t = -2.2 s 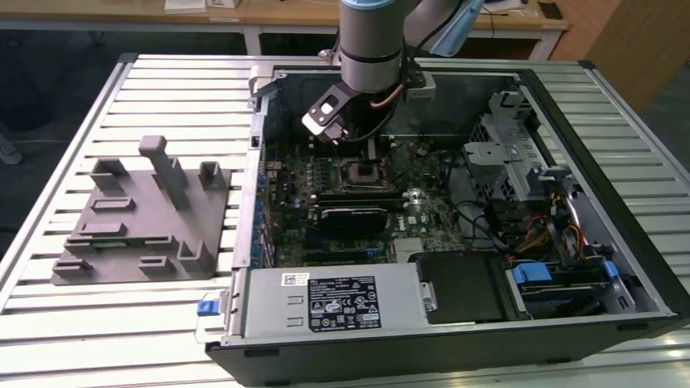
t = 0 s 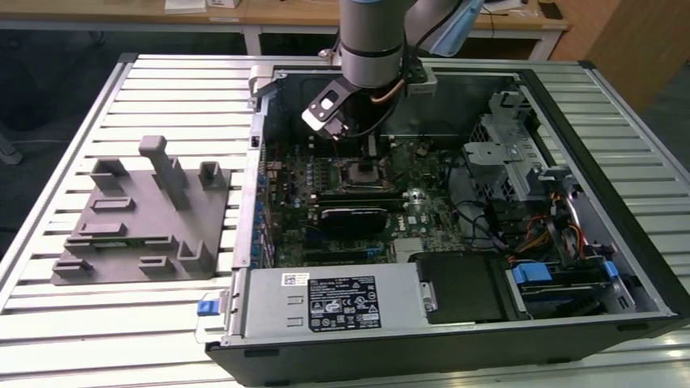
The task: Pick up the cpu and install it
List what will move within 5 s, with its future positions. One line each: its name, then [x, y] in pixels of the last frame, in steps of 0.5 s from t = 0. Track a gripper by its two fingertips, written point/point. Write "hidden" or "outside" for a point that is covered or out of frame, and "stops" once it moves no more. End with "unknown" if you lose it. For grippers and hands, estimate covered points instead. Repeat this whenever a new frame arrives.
gripper: [366, 175]/[366, 175] [367, 171]/[367, 170] [367, 165]/[367, 165] [368, 159]/[368, 159] [369, 156]/[369, 155] stops

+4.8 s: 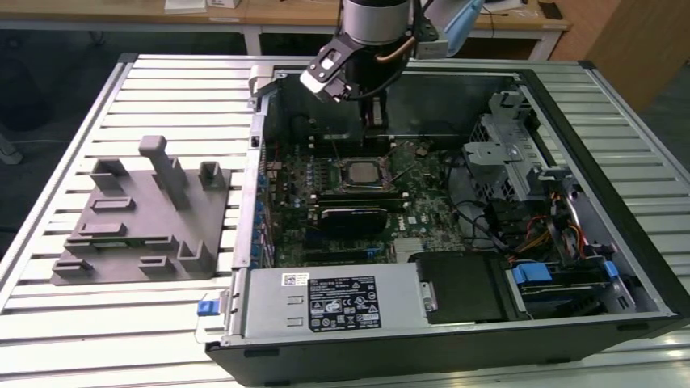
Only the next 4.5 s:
gripper: [369, 152]/[369, 152] [369, 151]/[369, 151] [370, 151]/[370, 151] [374, 151]/[374, 151] [378, 151]/[378, 150] [383, 151]/[383, 150] [388, 150]/[388, 150] [392, 150]/[392, 150] [397, 150]/[397, 150] [401, 150]/[401, 150]

